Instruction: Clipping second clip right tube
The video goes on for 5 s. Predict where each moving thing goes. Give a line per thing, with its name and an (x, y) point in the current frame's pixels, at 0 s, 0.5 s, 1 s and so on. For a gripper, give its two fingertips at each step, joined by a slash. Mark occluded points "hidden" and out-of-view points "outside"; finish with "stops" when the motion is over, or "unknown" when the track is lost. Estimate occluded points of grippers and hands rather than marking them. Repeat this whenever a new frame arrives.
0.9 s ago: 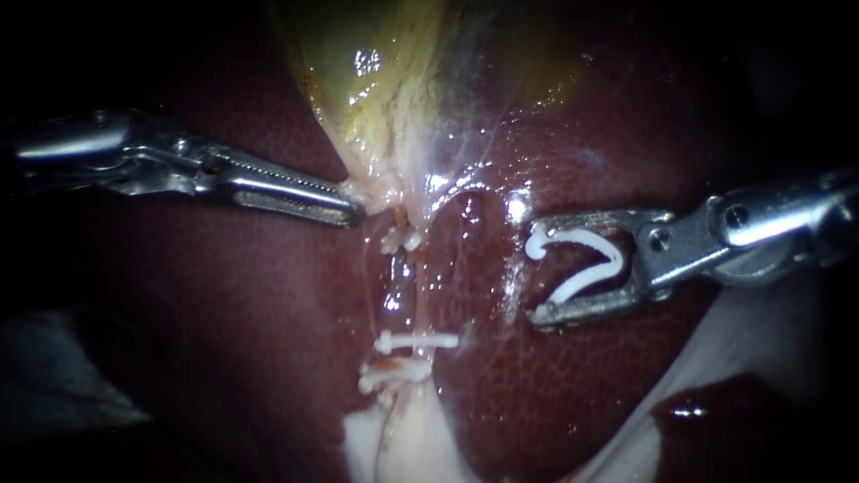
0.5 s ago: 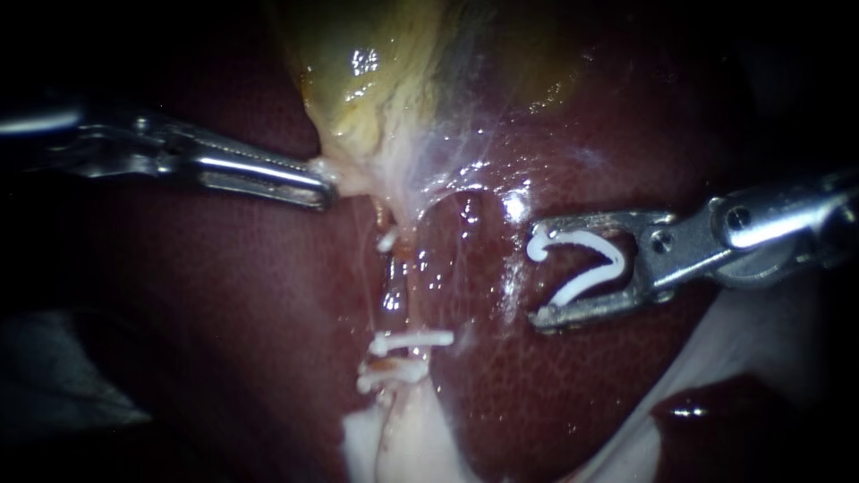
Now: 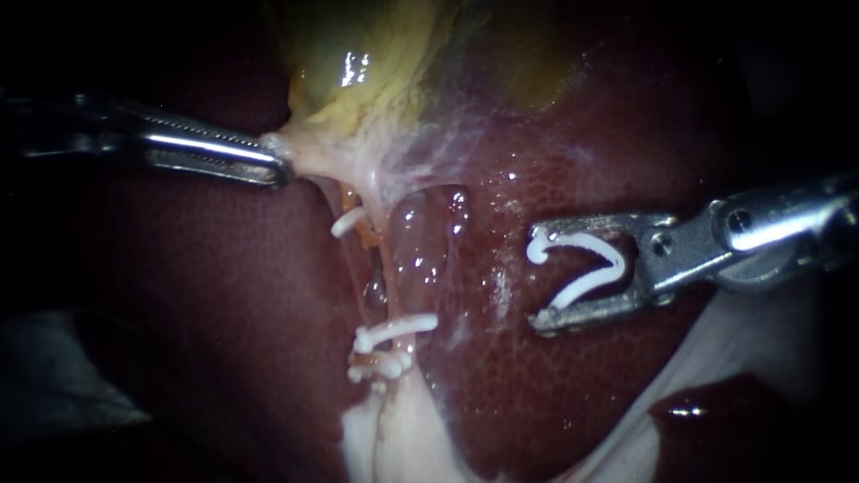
white surgical clip: (578, 266) (544, 276) (482, 302) (463, 275) (443, 283) (412, 297) (385, 310) (378, 322) (379, 333) (375, 341) (373, 349)
thin pink tissue tube: (392, 280) (391, 280) (391, 280) (391, 280) (391, 280) (390, 280) (388, 281) (385, 285) (385, 292) (385, 296) (385, 299)
right gripper: (533, 229)/(532, 323) (500, 240)/(498, 332) (443, 271)/(435, 356) (428, 248)/(417, 322) (409, 263)/(400, 327) (378, 278)/(371, 341) (351, 292)/(346, 354) (341, 304)/(340, 368) (338, 315)/(342, 383) (331, 334)/(336, 384) (325, 349)/(331, 382)

